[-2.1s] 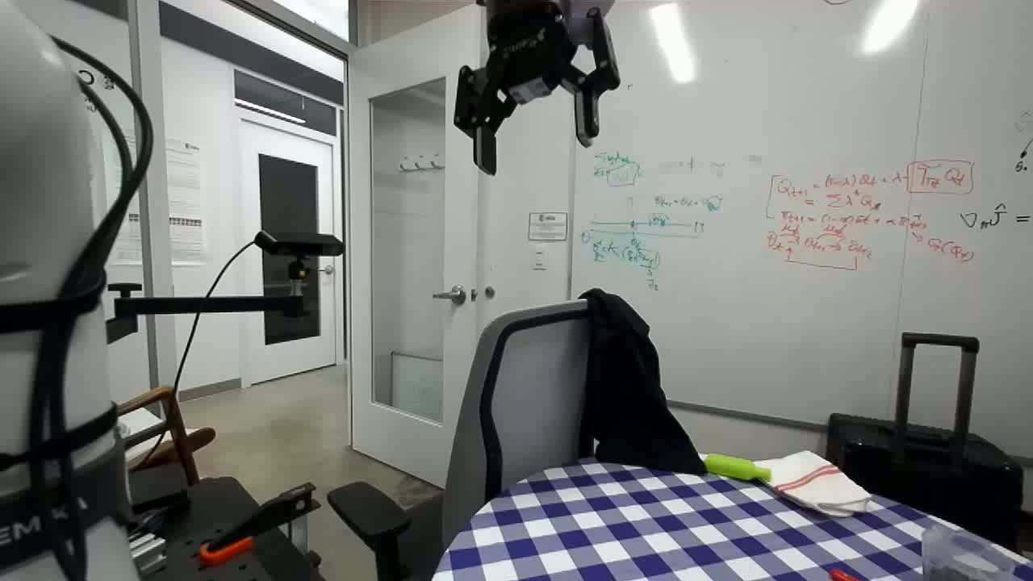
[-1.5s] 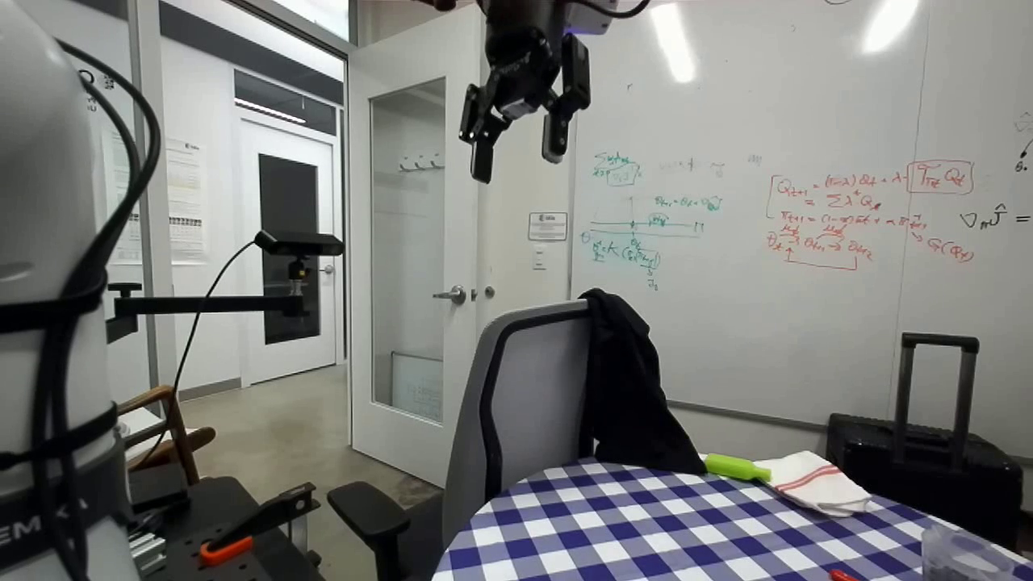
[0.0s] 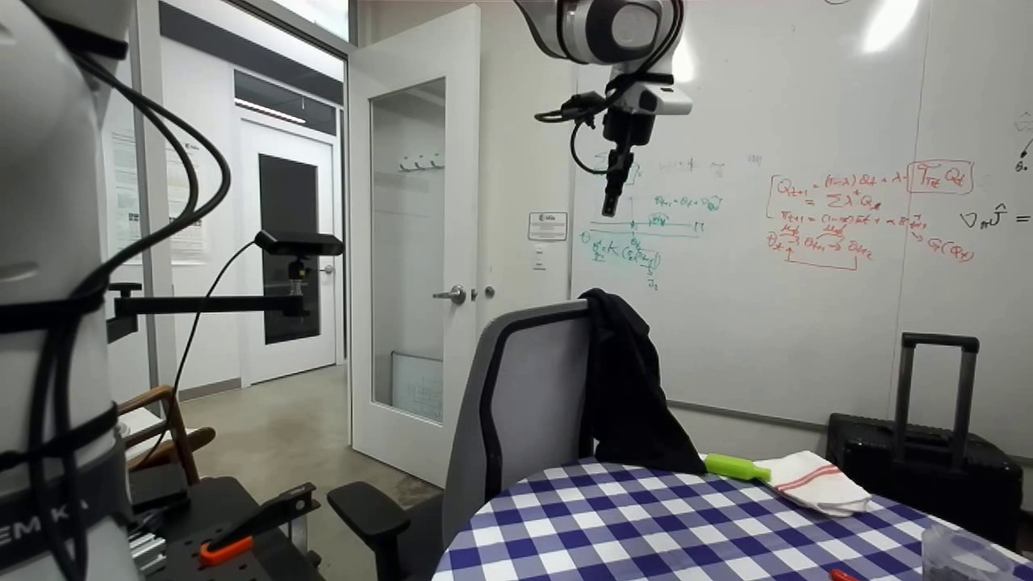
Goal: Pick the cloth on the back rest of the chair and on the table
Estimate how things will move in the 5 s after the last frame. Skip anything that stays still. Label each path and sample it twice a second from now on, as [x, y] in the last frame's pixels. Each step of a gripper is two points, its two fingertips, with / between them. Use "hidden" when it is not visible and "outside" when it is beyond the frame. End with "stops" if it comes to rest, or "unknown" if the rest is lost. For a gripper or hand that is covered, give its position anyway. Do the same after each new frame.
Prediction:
black cloth: [631, 389] [631, 389] [631, 389] [631, 389] [631, 389] [631, 389] [631, 389] [631, 388] [633, 367] [643, 323] [684, 295]
gripper: [608, 217]/[611, 202] [614, 227]/[621, 209] [607, 243]/[617, 226] [595, 254]/[604, 235] [581, 280]/[588, 262] [598, 298]/[605, 279] [602, 300]/[606, 288] [603, 296]/[604, 294] [617, 267]/[618, 267] [660, 185]/[660, 184] [705, 100]/[705, 99]

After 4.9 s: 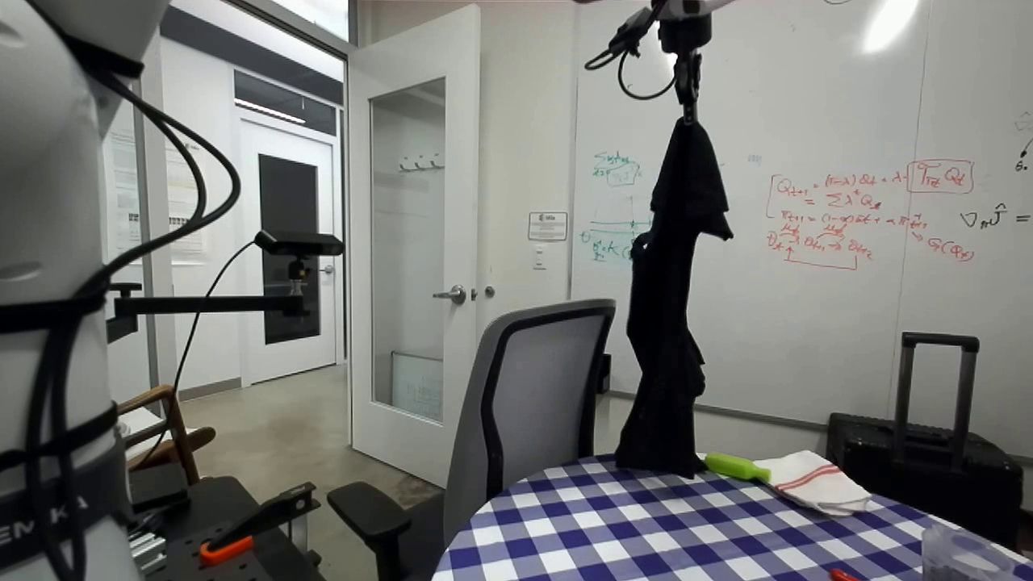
black cloth: [670, 302] [721, 276] [791, 276] [886, 310] [784, 360] [682, 409] [622, 451] [624, 481] [626, 512] stops
gripper: [693, 123]/[693, 123] [741, 32]/[741, 31] outside outside outside [667, 168]/[667, 168] [640, 284]/[640, 284] [657, 357]/[658, 356] [670, 353]/[676, 345] [658, 365]/[663, 359] [677, 353]/[659, 348]

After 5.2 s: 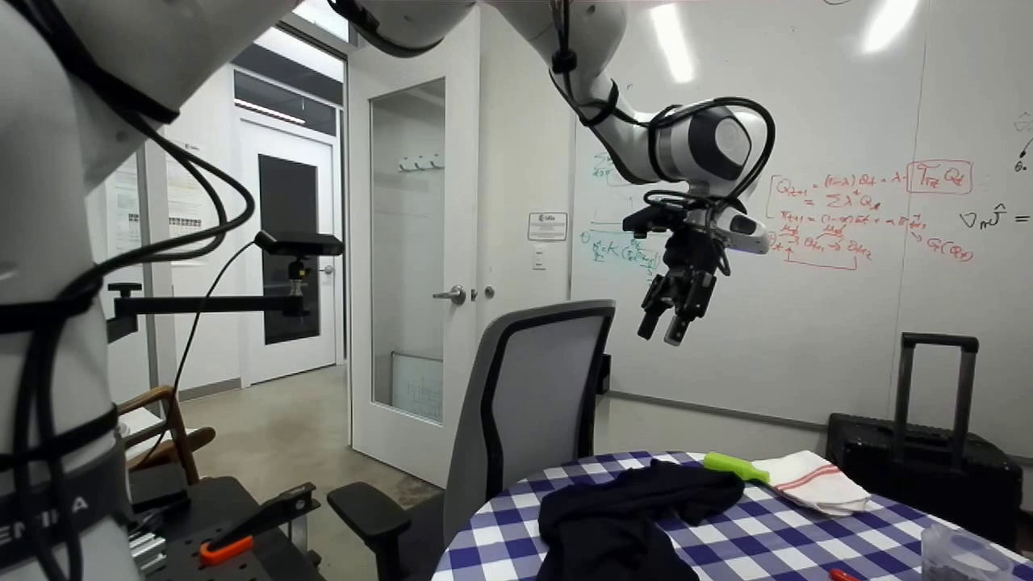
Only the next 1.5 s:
gripper: [671, 346]/[645, 341] [651, 367]/[603, 365] [648, 323]/[599, 319] [618, 289]/[566, 275]

